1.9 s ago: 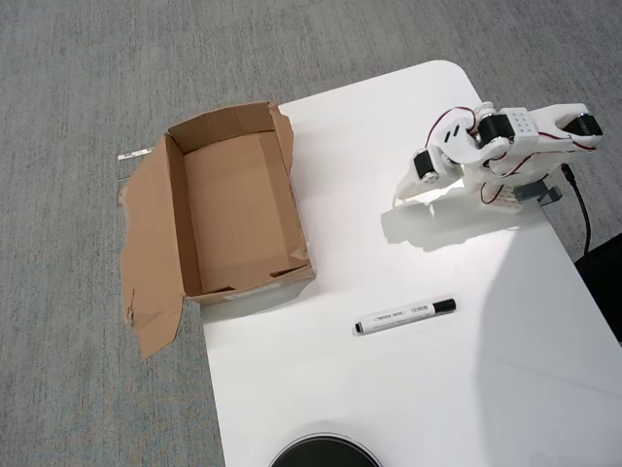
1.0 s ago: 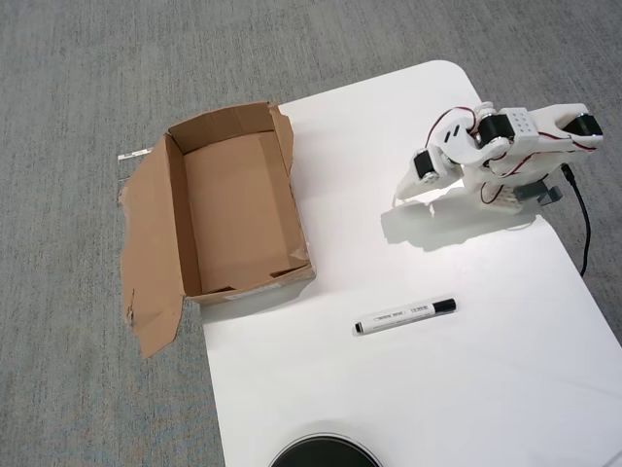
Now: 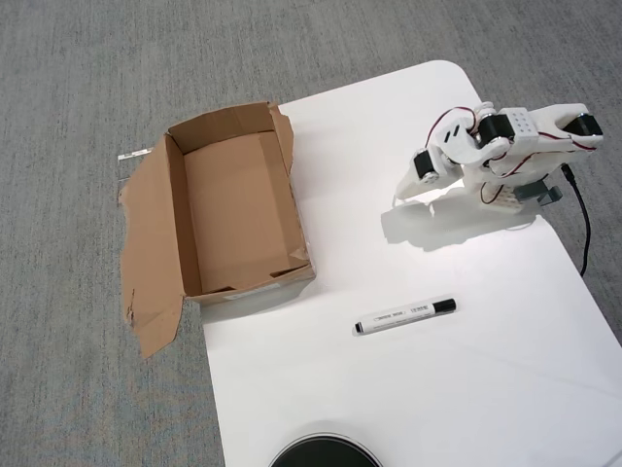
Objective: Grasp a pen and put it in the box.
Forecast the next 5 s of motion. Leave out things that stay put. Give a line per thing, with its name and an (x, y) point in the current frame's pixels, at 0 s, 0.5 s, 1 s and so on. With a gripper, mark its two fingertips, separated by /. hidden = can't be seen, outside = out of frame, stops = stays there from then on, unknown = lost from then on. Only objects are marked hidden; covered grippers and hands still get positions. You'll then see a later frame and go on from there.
gripper: (395, 196)/(395, 196) (395, 196)/(395, 196) (395, 196)/(395, 196) (395, 196)/(395, 196) (395, 196)/(395, 196) (395, 196)/(395, 196) (391, 189)/(391, 189) (387, 176)/(387, 176) (370, 172)/(370, 172) (337, 186)/(337, 186) (344, 224)/(344, 224)

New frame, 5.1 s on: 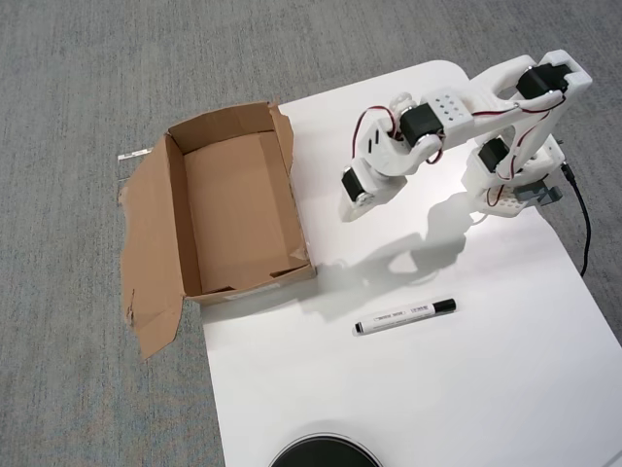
white marker pen with black cap: (405, 317) (405, 317) (405, 317) (405, 317) (405, 317) (405, 317) (405, 317) (405, 317) (405, 317) (386, 273) (362, 222)
gripper: (344, 225)/(344, 225) (348, 235)/(348, 235) (350, 238)/(350, 238) (348, 238)/(348, 238) (349, 240)/(349, 240) (372, 271)/(372, 271) (402, 297)/(402, 297) (407, 309)/(407, 309) (414, 314)/(414, 314) (424, 329)/(424, 329) (413, 326)/(413, 326)

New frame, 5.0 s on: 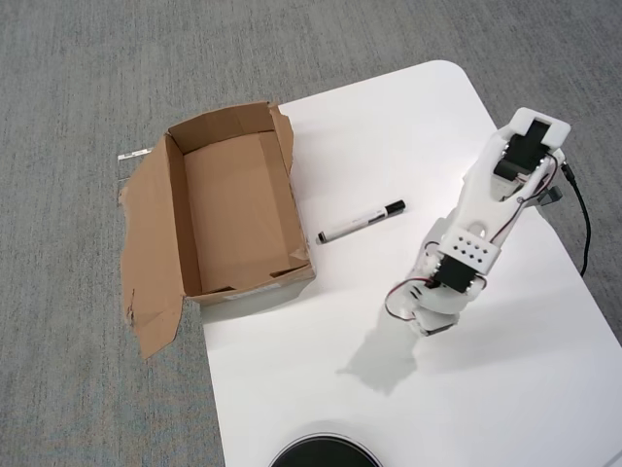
white marker pen with black cap: (362, 222) (342, 182) hidden (329, 154) stops
gripper: (413, 326)/(413, 326) (348, 290)/(348, 290) (299, 214)/(299, 214) (289, 121)/(289, 121) (312, 105)/(312, 105) (339, 131)/(339, 131) (346, 147)/(344, 147) (346, 152)/(341, 151) (331, 147)/(327, 145) (335, 148)/(330, 146) (336, 151)/(331, 148)

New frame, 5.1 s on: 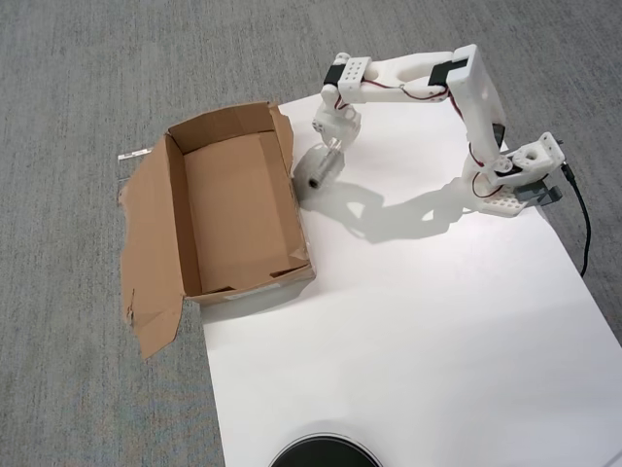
white marker pen with black cap: (332, 154) (333, 155) (333, 155) (327, 145) (317, 123) (309, 124) (298, 139) (287, 158) (277, 195) (275, 208) (276, 214)
gripper: (338, 154)/(333, 152) (338, 154)/(334, 152) (338, 154)/(335, 152) (332, 147)/(329, 145) (320, 125)/(317, 123) (313, 120)/(310, 118) (286, 139)/(282, 136) (285, 150)/(282, 147) (283, 177)/(279, 176) (276, 200)/(273, 199) (278, 205)/(275, 204)

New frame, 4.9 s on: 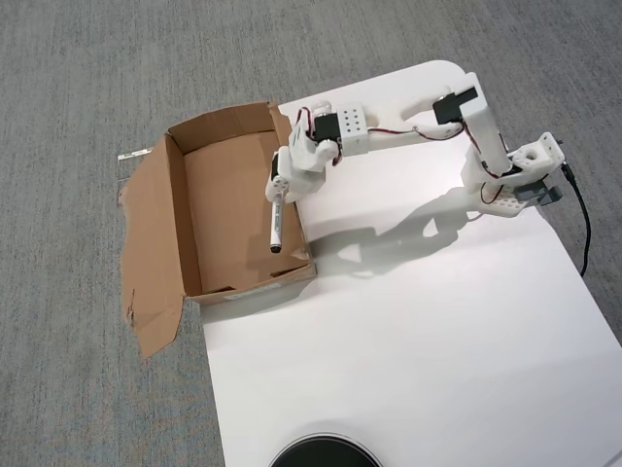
white marker pen with black cap: (278, 212) (270, 223) (233, 225) (209, 226) (206, 226) (209, 226) (212, 226) stops
gripper: (278, 204)/(275, 203) (278, 205)/(266, 202) (274, 203)/(254, 197) (256, 167)/(235, 154) (265, 112)/(247, 86) (301, 70)/(288, 36) (374, 38)/outside (417, 74)/(415, 42) (416, 136)/(409, 117) (409, 177)/(397, 166) (412, 203)/(411, 202)

